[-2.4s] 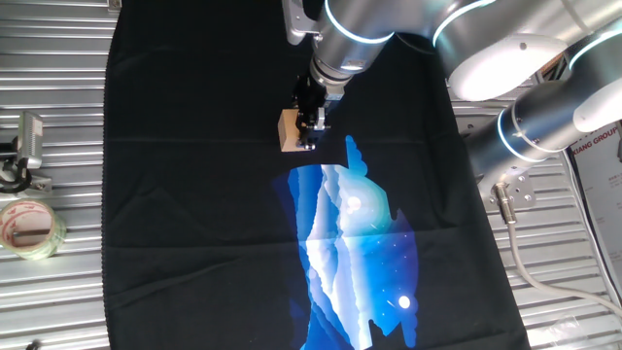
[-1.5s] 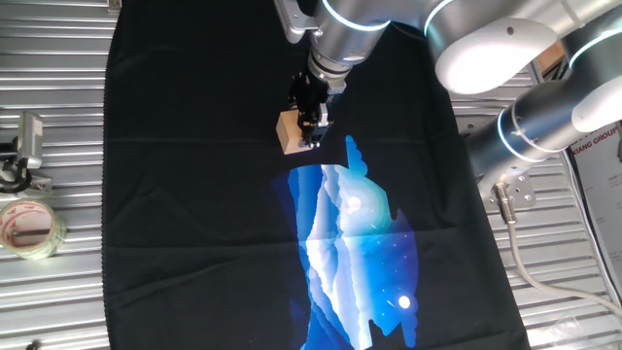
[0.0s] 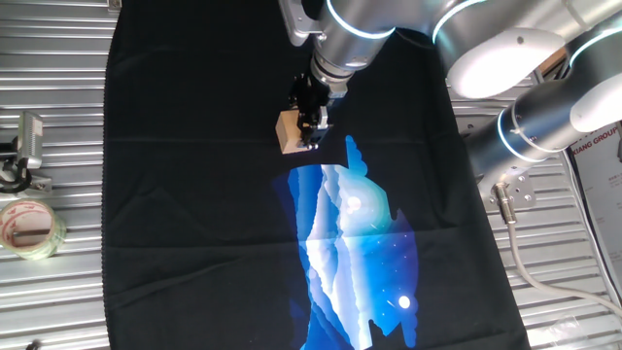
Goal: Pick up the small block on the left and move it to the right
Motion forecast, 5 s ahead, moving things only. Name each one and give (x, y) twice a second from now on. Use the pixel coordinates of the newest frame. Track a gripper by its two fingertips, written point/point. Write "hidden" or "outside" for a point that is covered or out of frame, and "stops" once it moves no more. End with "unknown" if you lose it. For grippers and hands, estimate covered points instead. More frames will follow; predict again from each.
small wooden block: (295, 131) (295, 137) (294, 142) (294, 150) (294, 159) (294, 169) (297, 183) (298, 193) (301, 200) stops
gripper: (300, 143)/(293, 118) (298, 144)/(294, 120) (296, 153)/(293, 129) (297, 163)/(295, 137) (294, 172)/(293, 146) (295, 183)/(296, 156) (299, 194)/(299, 166) (302, 207)/(300, 179) (305, 214)/(303, 186) stops

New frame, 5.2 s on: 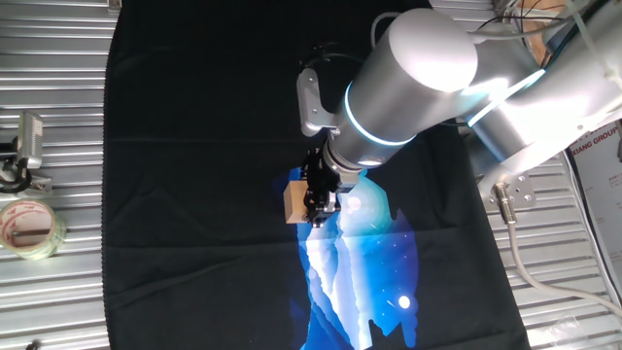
small wooden block: (302, 202) (302, 202) (302, 202) (301, 203) (301, 203) (302, 203) (304, 204) (307, 208) (308, 215) (310, 224) (313, 234)
gripper: (306, 215)/(303, 187) (306, 215)/(302, 187) (308, 215)/(301, 187) (309, 216)/(299, 188) (309, 215)/(299, 187) (309, 215)/(301, 187) (309, 215)/(302, 187) (311, 221)/(306, 193) (313, 229)/(310, 200) (314, 236)/(311, 207) (315, 245)/(313, 215)

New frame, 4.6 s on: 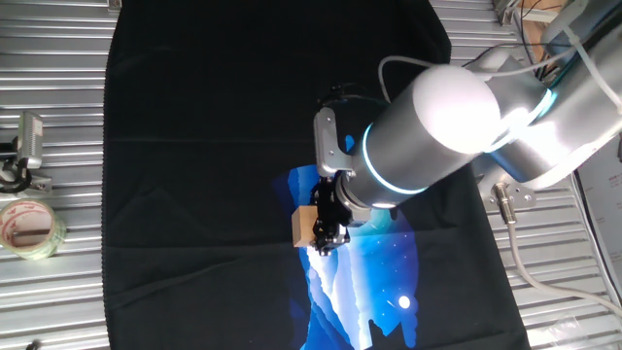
small wooden block: (311, 227) (314, 235) (314, 250) (317, 255) (319, 260) (320, 264) stops
gripper: (314, 239)/(311, 210) (316, 249)/(314, 219) (316, 264)/(315, 233) (323, 274)/(322, 242) (322, 280)/(319, 248) (325, 279)/(320, 247) (324, 279)/(320, 247) (322, 281)/(318, 250) (319, 283)/(315, 253) (322, 282)/(318, 251) (321, 279)/(317, 248)

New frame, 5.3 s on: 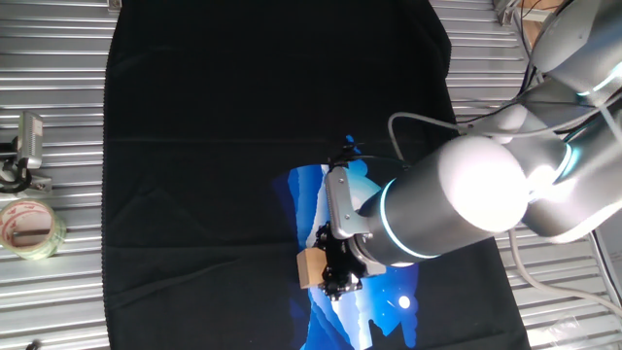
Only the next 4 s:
gripper: (322, 282)/(317, 251) (323, 279)/(318, 248) (324, 286)/(317, 244) (327, 290)/(318, 237) (329, 289)/(320, 235) (337, 286)/(327, 231) (335, 279)/(327, 236) (334, 273)/(328, 240) (336, 274)/(330, 241)

